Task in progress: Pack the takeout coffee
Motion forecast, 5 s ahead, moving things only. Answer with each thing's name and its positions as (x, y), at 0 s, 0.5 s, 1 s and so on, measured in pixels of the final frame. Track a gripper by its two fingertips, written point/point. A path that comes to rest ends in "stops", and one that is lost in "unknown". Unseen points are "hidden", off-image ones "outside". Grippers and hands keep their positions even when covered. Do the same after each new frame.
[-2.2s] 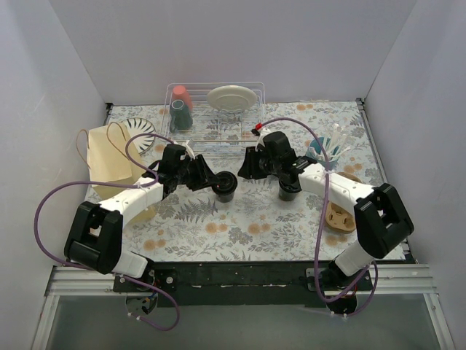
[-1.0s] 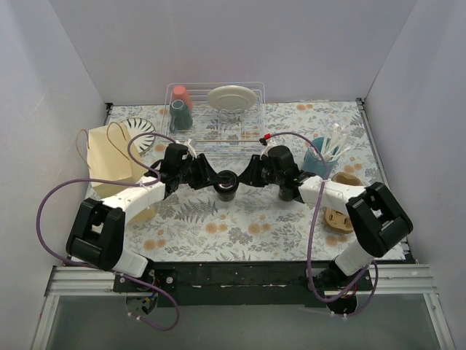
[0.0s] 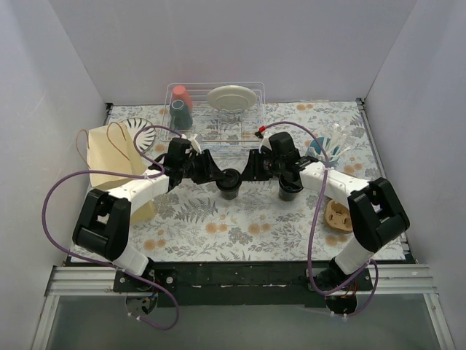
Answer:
robot's right gripper: (240, 177)/(245, 177) (241, 179)/(243, 179) (241, 180)/(242, 180) (241, 178)/(243, 178) (240, 178)/(241, 178) (240, 179)/(240, 179) (236, 179)/(240, 180) (239, 163)/(246, 163) (237, 167)/(240, 167) (240, 165)/(246, 166) (241, 166)/(246, 167)

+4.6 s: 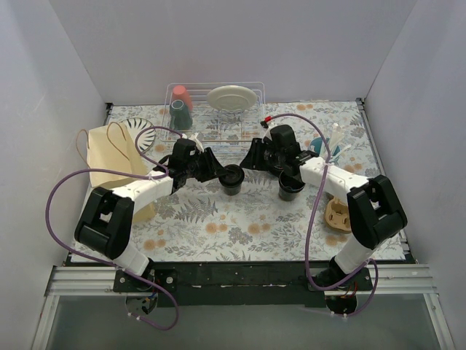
robot's right gripper: (241, 164)/(246, 165) (241, 167)/(246, 168) (242, 170)/(244, 171) (242, 170)/(244, 170) (239, 182)/(243, 182) (245, 170)/(250, 170) (246, 171)/(251, 171) (245, 170)/(250, 171) (242, 173)/(246, 174) stops

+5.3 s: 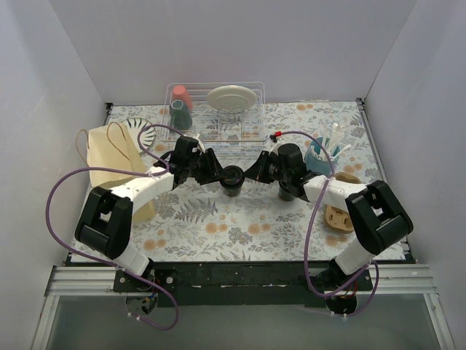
robot's right gripper: (243, 174)/(244, 175) (241, 174)/(241, 174) (239, 174)/(241, 174) (236, 177)/(236, 177) (235, 180)/(238, 181) (237, 164)/(243, 164) (240, 168)/(245, 168) (244, 165)/(248, 165) (239, 163)/(241, 163) stops

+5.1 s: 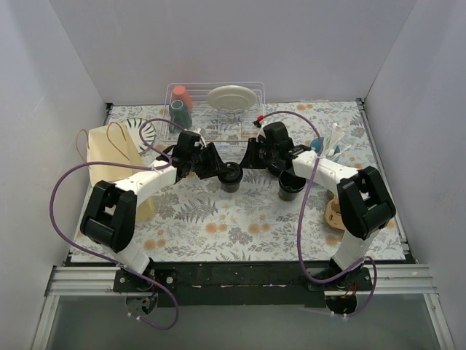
black lidded coffee cup: (230, 177) (229, 179) (229, 179) (229, 179) (229, 179) (229, 179) (233, 171) (247, 158) stops
robot's left gripper: (217, 175)/(226, 171) (210, 177)/(224, 172) (208, 166)/(226, 160) (175, 185)/(200, 179) (176, 191)/(201, 188) (177, 190)/(201, 188) (177, 191)/(202, 189) (179, 192)/(203, 190) (174, 158)/(201, 155) (139, 133)/(169, 125) (101, 127)/(128, 115)
robot's right gripper: (240, 166)/(242, 166) (240, 167)/(244, 167) (244, 161)/(249, 161) (222, 162)/(230, 161) (219, 166)/(226, 166) (218, 169)/(222, 169) (225, 164)/(226, 164) (240, 152)/(242, 152) (239, 149)/(244, 148) (248, 145)/(258, 143) (250, 156)/(259, 154)

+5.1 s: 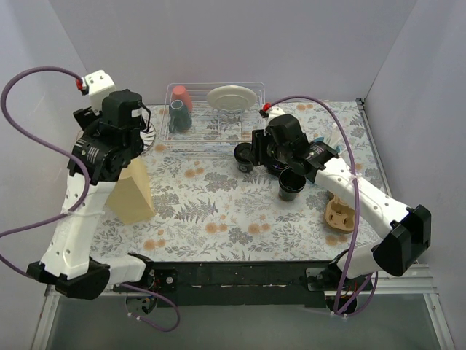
tan paper bag with handles: (119, 173) (119, 173) (127, 172) (167, 173) (198, 185) (199, 186) (199, 186) (199, 186) (204, 186) (216, 189) (228, 194)
robot's left gripper: (98, 129)/(125, 116) (110, 162)/(135, 150) (130, 167)/(136, 165) (174, 166)/(176, 166) (201, 187)/(204, 188) (193, 169)/(216, 179) (163, 144)/(192, 146) (165, 158)/(188, 160) (175, 163)/(178, 164) (199, 171)/(200, 172) (204, 167)/(213, 172)
robot's right gripper: (249, 157)/(258, 155) (251, 157)/(260, 155) (250, 157)/(260, 155) (252, 155)/(262, 153) (255, 150)/(266, 148) (264, 154)/(276, 152) (289, 164)/(303, 164) (286, 166)/(299, 165) (290, 167)/(304, 166) (294, 167)/(307, 166) (301, 167)/(315, 167)

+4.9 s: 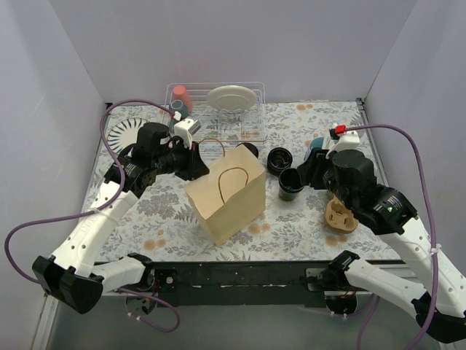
brown cardboard cup carrier: (344, 202) (344, 202) (344, 202) (344, 202) (344, 202) (344, 202) (347, 199) (357, 179) (357, 139) (317, 124) (303, 133)
robot's left gripper: (207, 170)/(209, 170) (186, 147)/(211, 155) (149, 161)/(179, 160) (138, 179)/(166, 175) (138, 180)/(166, 175) (138, 180)/(166, 175) (140, 180)/(167, 175) (144, 180)/(172, 175) (168, 182)/(187, 179) (188, 192)/(202, 188) (194, 179)/(199, 179)
robot's right gripper: (299, 167)/(313, 167) (311, 176)/(325, 178) (338, 183)/(355, 189) (340, 189)/(354, 196) (340, 194)/(353, 200) (341, 196)/(350, 199) (345, 194)/(353, 198) (353, 186)/(361, 190) (349, 129)/(359, 129) (310, 126)/(317, 120) (297, 137)/(303, 129)

